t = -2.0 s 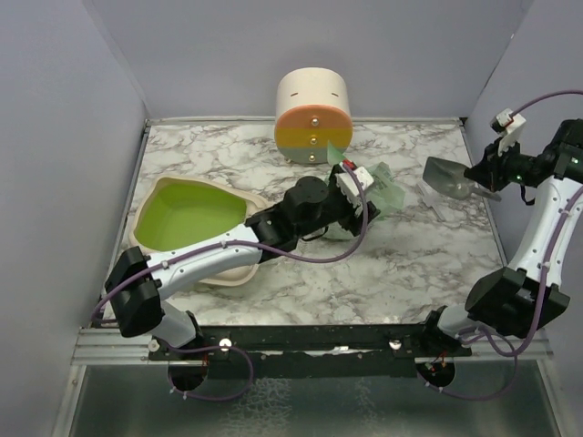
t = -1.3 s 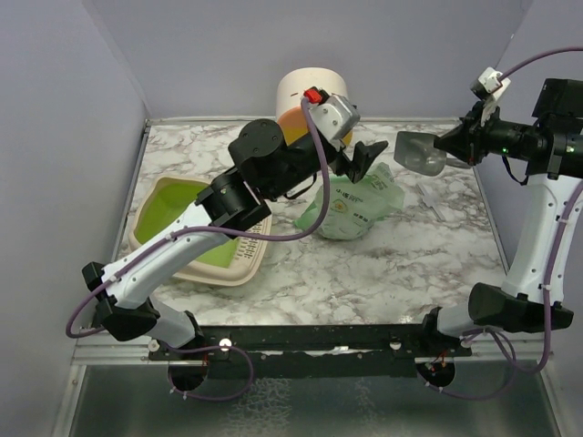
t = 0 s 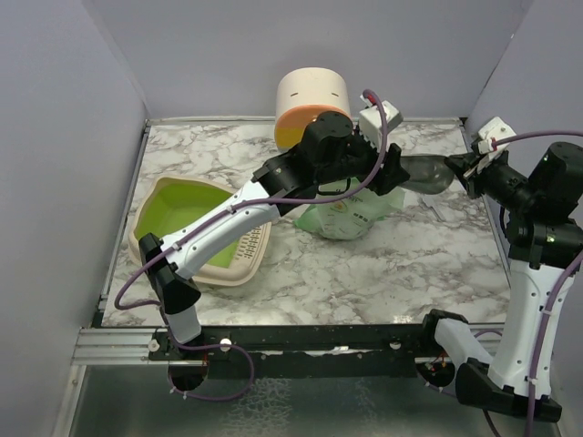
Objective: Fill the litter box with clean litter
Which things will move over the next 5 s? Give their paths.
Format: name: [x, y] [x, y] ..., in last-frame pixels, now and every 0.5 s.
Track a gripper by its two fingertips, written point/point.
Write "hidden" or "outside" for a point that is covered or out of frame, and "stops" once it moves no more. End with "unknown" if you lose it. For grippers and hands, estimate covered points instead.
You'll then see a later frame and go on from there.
metal scoop: [432, 174] [430, 171] [396, 139] [361, 106] [360, 118] [358, 131] [362, 134] [372, 138] [376, 141] [379, 141] [383, 138]
robot's left gripper: [391, 157]/[408, 173] [401, 165]/[401, 165] [357, 157]/[358, 157] [331, 110]/[331, 110] [308, 119]/[308, 119] [328, 136]/[328, 136] [333, 139]/[333, 139] [346, 139]/[346, 139] [350, 143]/[350, 143] [351, 145]/[352, 145] [346, 136]/[358, 142]
robot's right gripper: [447, 158]/[449, 156] [448, 158]/[451, 156] [439, 152]/[467, 131] [420, 125]/[436, 110] [419, 131]/[417, 116] [420, 114]/[419, 104] [413, 130]/[416, 120] [410, 144]/[412, 135] [410, 145]/[411, 139] [410, 146]/[411, 143] [414, 140]/[416, 137]

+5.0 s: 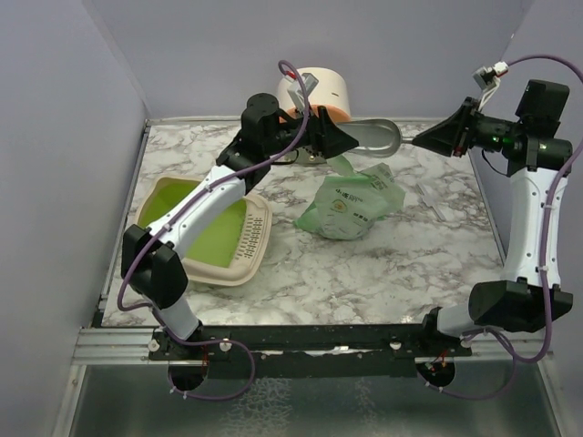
metal scoop: [383, 137] [404, 141] [415, 149] [425, 158] [427, 159] [428, 159] [422, 159] [414, 161] [414, 164] [409, 177] [394, 178]
green litter bag: [352, 200] [352, 200] [352, 200] [352, 200] [350, 195] [347, 187] stops
robot's left gripper: [345, 136]/[358, 142] [326, 142]/[340, 160] [328, 173]/[338, 191] [340, 182]/[343, 187] [341, 169]/[342, 170] [339, 151]/[340, 152] [337, 147]/[337, 147] [329, 141]/[340, 156] [332, 138]/[344, 155] [334, 142]/[345, 157] [337, 146]/[346, 159]
robot's right gripper: [414, 139]/[416, 136] [430, 137]/[436, 136] [448, 153]/[456, 151] [447, 161]/[455, 159] [448, 162]/[456, 160] [448, 161]/[456, 160] [448, 161]/[456, 159] [434, 159]/[440, 158] [440, 154]/[447, 152] [431, 176]/[437, 174] [426, 175]/[432, 173]

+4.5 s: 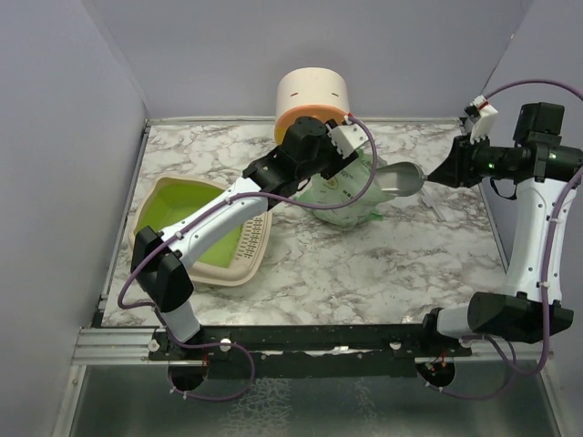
metal scoop: [409, 178] [393, 178] [377, 178] hidden hidden hidden hidden hidden hidden hidden hidden
robot's left gripper: [334, 142]/[345, 158] [338, 146]/[346, 159] [344, 159]/[345, 160] [346, 161]/[346, 162] [350, 162]/[351, 163] [350, 162]/[351, 163] [350, 162]/[351, 163] [347, 160]/[350, 166] [341, 154]/[349, 166] [342, 158]/[346, 164] [331, 160]/[341, 175]
robot's right gripper: [430, 176]/[436, 174] [424, 176]/[429, 174] [391, 175]/[396, 173] [378, 182]/[384, 180] [367, 184]/[372, 182] [366, 180]/[372, 177] [368, 178]/[374, 176] [368, 178]/[373, 175] [373, 178]/[379, 175] [370, 189]/[376, 186] [370, 189]/[376, 186]

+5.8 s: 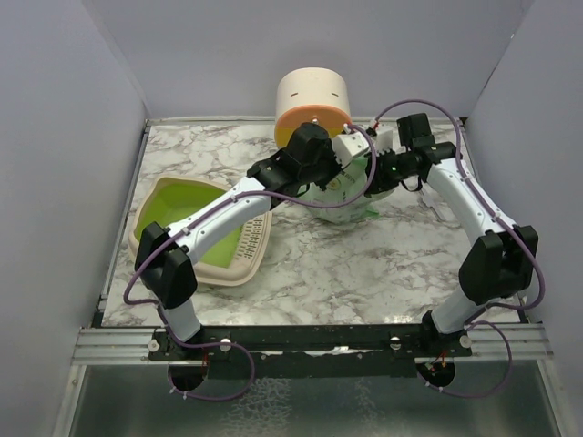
metal scoop: hidden hidden hidden hidden hidden hidden [366, 178] [376, 180] [387, 183] [390, 184] [392, 186]
robot's left gripper: [339, 169]/[340, 170] [343, 170]/[344, 171] [348, 172]/[348, 173] [349, 172]/[350, 172] [340, 164]/[347, 173] [330, 159]/[338, 169] [320, 152]/[330, 161] [318, 150]/[328, 159] [317, 152]/[327, 161] [318, 153]/[328, 162] [324, 161]/[337, 175]
robot's right gripper: [361, 192]/[367, 190] [356, 202]/[361, 200] [357, 201]/[361, 200] [360, 200]/[363, 199] [364, 194]/[366, 194] [369, 185]/[370, 185] [380, 182]/[381, 182] [394, 182]/[395, 183] [409, 188]/[410, 189] stops

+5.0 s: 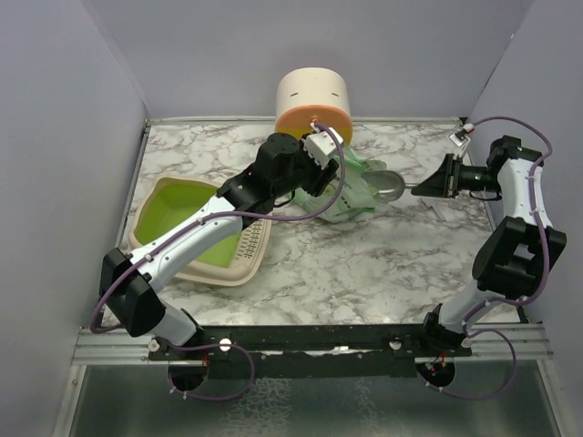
metal scoop: [392, 186] [387, 182] [389, 179] [392, 178] [403, 153] [387, 152] [377, 155] [375, 152] [373, 148] [367, 142] [341, 129]
robot's left gripper: [324, 161]/[337, 175] [324, 157]/[338, 174] [325, 154]/[339, 171] [327, 155]/[341, 172] [330, 147]/[346, 167] [330, 133]/[351, 157] [333, 133]/[347, 151] [336, 138]/[344, 152] [339, 140]/[342, 145] [337, 138]/[338, 139] [311, 132]/[312, 131]
robot's right gripper: [412, 191]/[413, 191] [399, 192]/[403, 189] [410, 192]/[415, 188] [415, 189]/[421, 184] [429, 168]/[436, 161] [416, 166]/[421, 159] [410, 170]/[413, 164] [409, 167]/[412, 160] [408, 167]/[411, 160] [406, 169]/[415, 153] [404, 164]/[421, 135]

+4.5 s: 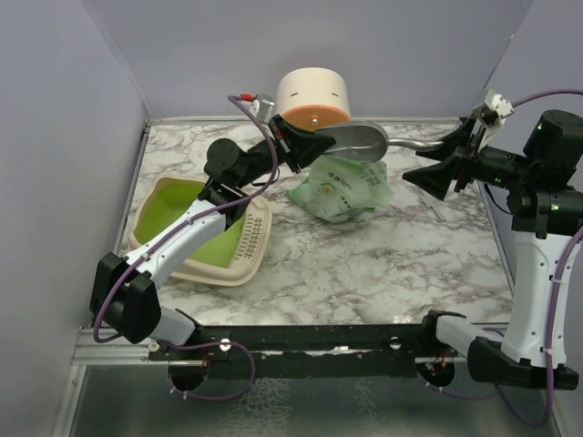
metal scoop: [366, 142] [341, 128] [337, 129] [358, 142] [368, 145] [371, 145] [375, 147] [378, 148] [380, 147] [380, 147] [386, 139]
robot's left gripper: [332, 135]/[333, 136] [311, 133]/[312, 133] [306, 136]/[306, 135] [329, 143]/[329, 143] [337, 144]/[337, 144] [341, 144]/[342, 143] [347, 148]/[347, 148] [348, 148]/[349, 148] [351, 147]/[351, 147] [350, 147]/[351, 147] [340, 150]/[360, 148]
robot's right gripper: [405, 172]/[417, 150] [404, 157]/[420, 130] [413, 131]/[411, 125] [416, 131]/[412, 126] [413, 136]/[409, 131] [407, 141]/[408, 137] [405, 149]/[406, 147] [404, 155]/[406, 153] [405, 152]/[407, 149] [405, 152]/[406, 151] [407, 148]/[410, 147]

